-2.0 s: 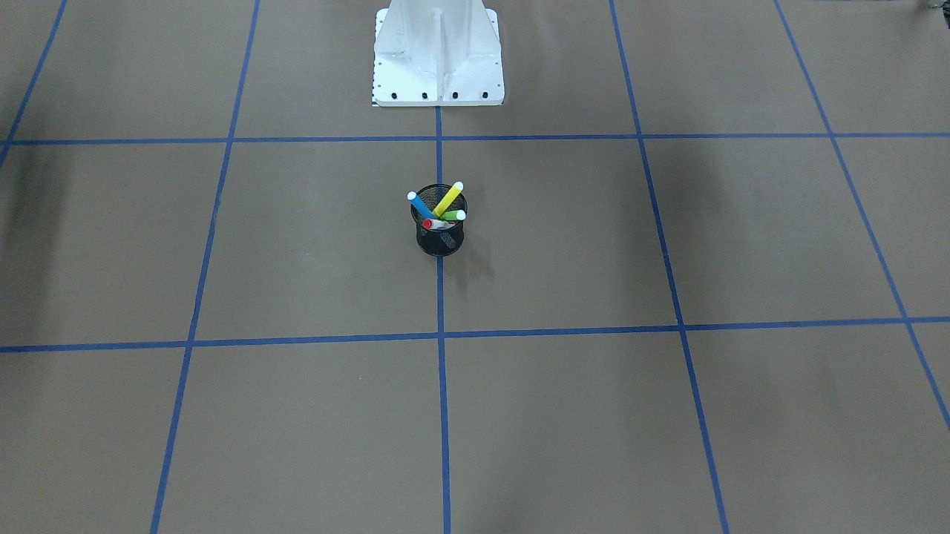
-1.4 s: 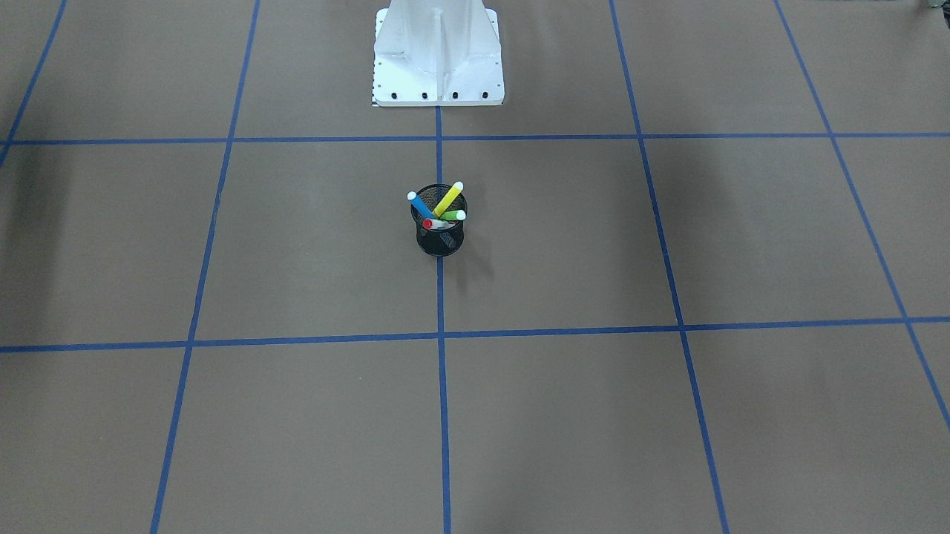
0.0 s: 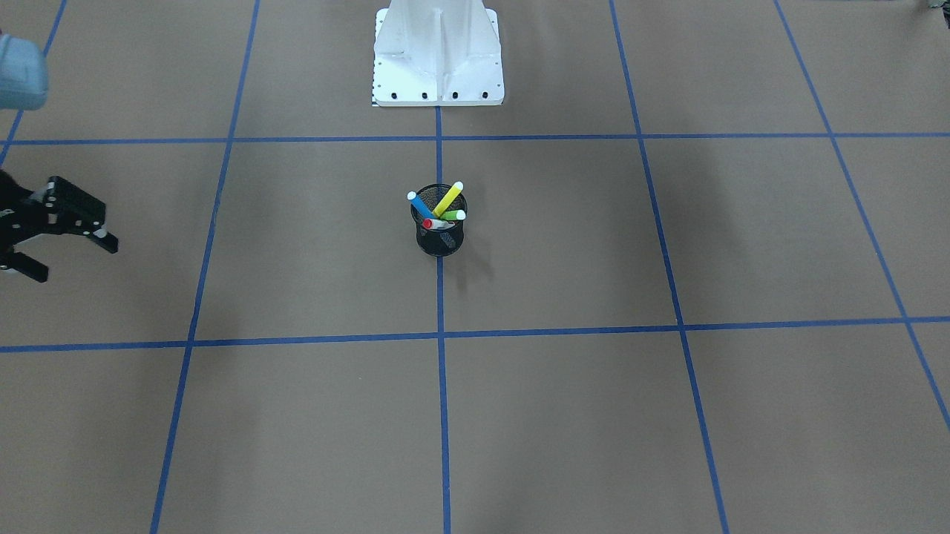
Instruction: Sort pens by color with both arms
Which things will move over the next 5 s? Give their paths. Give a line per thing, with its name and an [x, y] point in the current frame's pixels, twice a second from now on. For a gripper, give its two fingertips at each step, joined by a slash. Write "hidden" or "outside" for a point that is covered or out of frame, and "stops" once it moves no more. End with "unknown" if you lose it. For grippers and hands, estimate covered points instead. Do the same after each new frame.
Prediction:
robot's right gripper: [112, 250]/[47, 277] [292, 216]/[236, 230] [369, 193]/[317, 204] [412, 178]/[369, 186] [429, 176]/[394, 184] [432, 186]/[398, 196] [428, 194]/[399, 203] [428, 200]/[399, 209] [428, 202]/[405, 209] [424, 199]/[415, 202] [427, 182]/[418, 185]

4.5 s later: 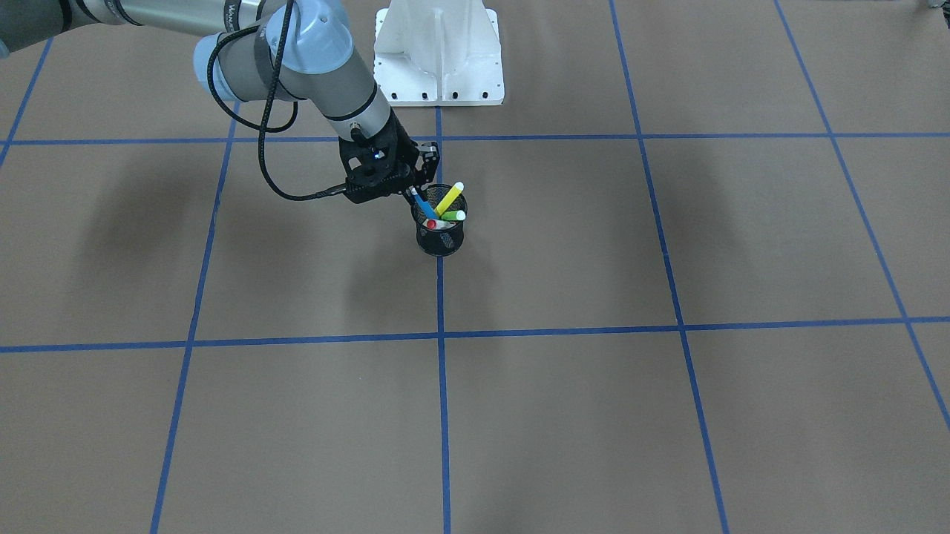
blue pen: [427, 211] [420, 211] [412, 211] [403, 223] [387, 322] [384, 393] [382, 434] [377, 427] stops
robot's left gripper: outside outside outside outside outside outside outside outside outside outside/[949, 271] [911, 277]/[849, 262]
robot's right gripper: [424, 199]/[415, 202] [427, 184]/[418, 187] [411, 159]/[400, 162] [389, 193]/[377, 195] [380, 289]/[368, 289] [387, 382]/[376, 380] [387, 404]/[376, 402] [379, 396]/[367, 395] [399, 390]/[352, 388] [388, 382]/[327, 383] [335, 362]/[273, 365]

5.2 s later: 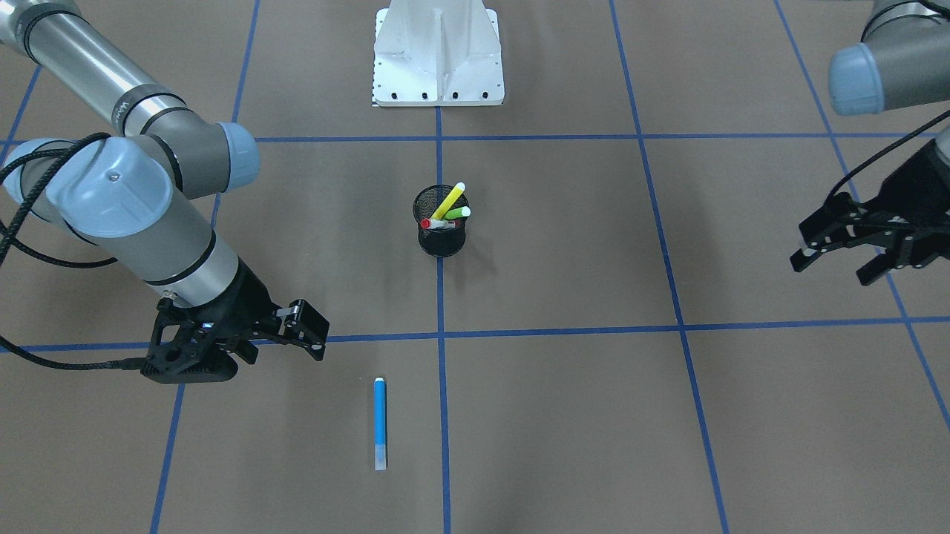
robot's left gripper: [859, 280]/[797, 266] [713, 258]/[648, 258] [590, 233]/[528, 246] [491, 228]/[433, 251] [461, 221]/[407, 243] [447, 222]/[415, 235] [445, 222]/[420, 232] [445, 222]/[422, 231] [441, 222]/[425, 229] [436, 222]/[426, 225] [430, 208]/[420, 212]
robot's right gripper: [321, 356]/[259, 360] [290, 350]/[228, 356] [277, 350]/[216, 356] [255, 345]/[195, 351] [242, 343]/[183, 351] [237, 344]/[178, 351] stops

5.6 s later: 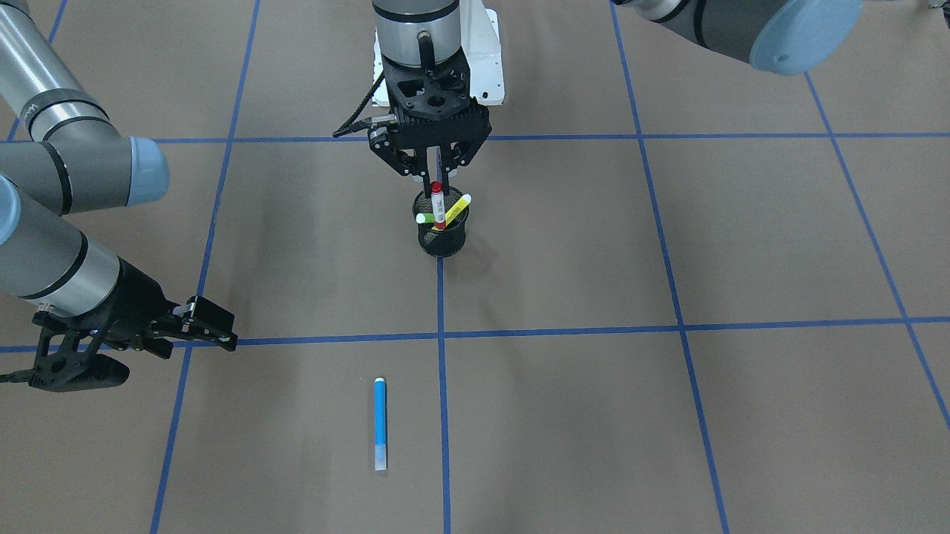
red and white marker: [438, 205] [434, 281] [435, 346] [437, 409] [437, 441] [436, 433] [436, 428] stops
robot's left gripper: [444, 192]/[431, 195] [445, 258]/[431, 258] [455, 361]/[442, 362] [453, 431]/[440, 433] [445, 430]/[427, 431] [457, 399]/[393, 401] [475, 359]/[410, 359] [561, 323]/[495, 317] [650, 309]/[582, 294] [670, 309]/[603, 290] [671, 309]/[604, 290]
robot's right gripper: [234, 345]/[174, 353] [234, 345]/[174, 353] [234, 346]/[174, 353] [235, 345]/[176, 353] [236, 346]/[176, 354] [236, 347]/[176, 354] [241, 345]/[181, 353] [273, 308]/[213, 314] [360, 243]/[301, 243] [421, 207]/[368, 207] [432, 198]/[401, 200]

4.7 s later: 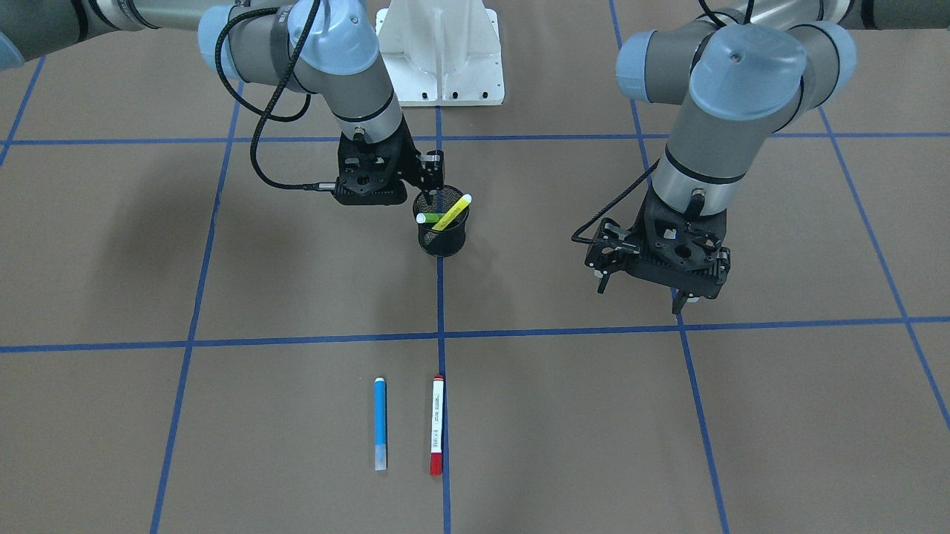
green pen: [435, 220] [435, 220] [435, 220] [435, 220] [435, 219] [437, 218] [438, 217] [434, 213] [432, 229] [438, 307] [455, 370]
robot's left gripper: [671, 309]/[604, 290] [671, 309]/[604, 290] [671, 309]/[604, 290] [671, 308]/[603, 289] [671, 308]/[603, 289] [670, 308]/[603, 289] [670, 308]/[603, 289] [670, 308]/[603, 289] [670, 308]/[603, 289] [695, 312]/[627, 289] [769, 319]/[699, 289]
robot's right gripper: [431, 201]/[388, 202] [432, 207]/[403, 209] [440, 222]/[411, 225] [439, 222]/[415, 225] [436, 226]/[414, 228] [434, 227]/[417, 228] [433, 222]/[422, 224] [428, 199]/[417, 201] [413, 221]/[400, 223] [427, 300]/[414, 300] [470, 380]/[457, 377]

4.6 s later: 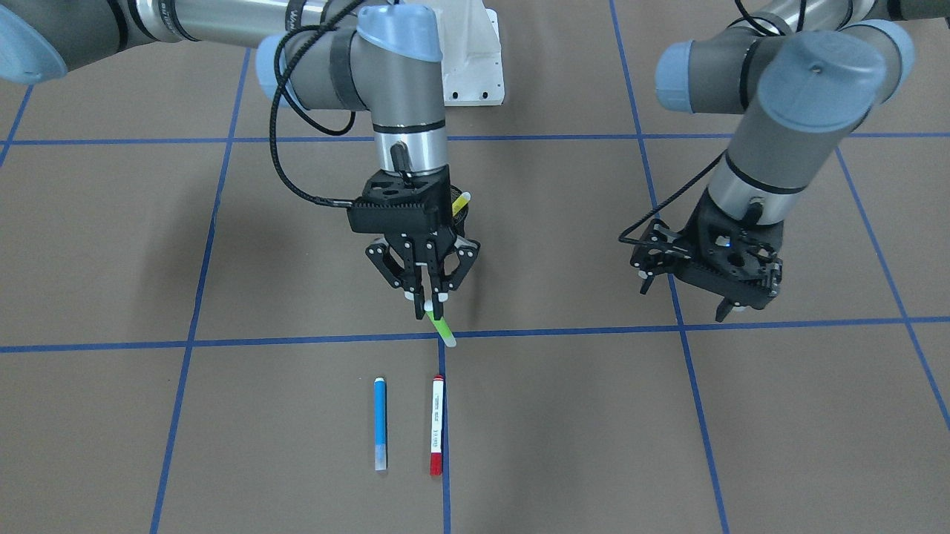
green pen: [439, 323] [459, 382] [476, 416] [486, 388] [512, 387] [521, 386] stops
robot's left gripper: [713, 315]/[645, 290] [773, 320]/[703, 289] [777, 320]/[708, 289] [777, 321]/[707, 290] [777, 320]/[707, 290] [770, 314]/[699, 291] [724, 292]/[656, 278] [630, 241]/[566, 233] [555, 208]/[495, 205] [509, 215]/[454, 214] [490, 209]/[441, 206]
robot's right gripper: [437, 319]/[424, 319] [472, 393]/[459, 390] [478, 425]/[465, 422] [500, 402]/[470, 395] [519, 398]/[473, 390] [506, 399]/[440, 392] [447, 372]/[378, 366] [375, 353]/[306, 353] [320, 334]/[251, 338] [312, 328]/[242, 333] [311, 328]/[241, 333]

